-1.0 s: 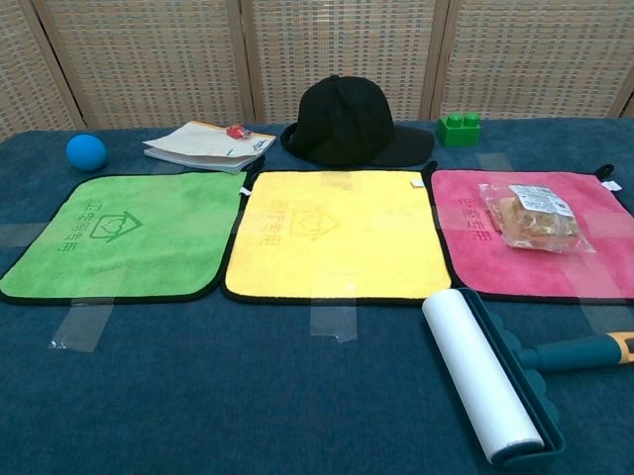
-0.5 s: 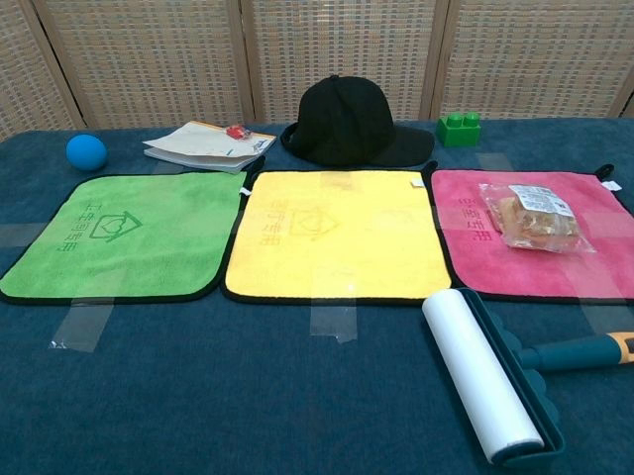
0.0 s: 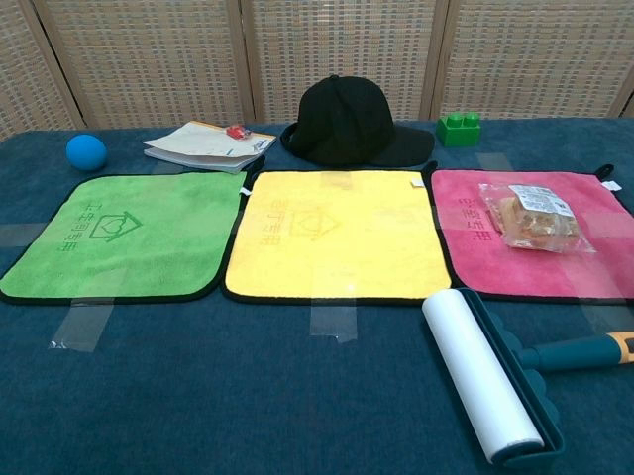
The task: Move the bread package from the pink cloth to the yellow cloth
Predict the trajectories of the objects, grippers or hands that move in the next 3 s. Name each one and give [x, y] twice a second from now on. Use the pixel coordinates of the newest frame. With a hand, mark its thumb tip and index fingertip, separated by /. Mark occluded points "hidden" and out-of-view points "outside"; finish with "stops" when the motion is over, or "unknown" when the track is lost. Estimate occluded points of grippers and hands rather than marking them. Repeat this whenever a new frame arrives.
bread package in clear wrap: [536, 218] [536, 218] [529, 217] [503, 217] [442, 217] [371, 226] [336, 229]
black robot hand: outside [622, 224]/[566, 183] [593, 213]/[549, 182] [538, 206]/[497, 183] [470, 204]/[434, 185] [392, 214]/[363, 196] [351, 199]/[325, 180]

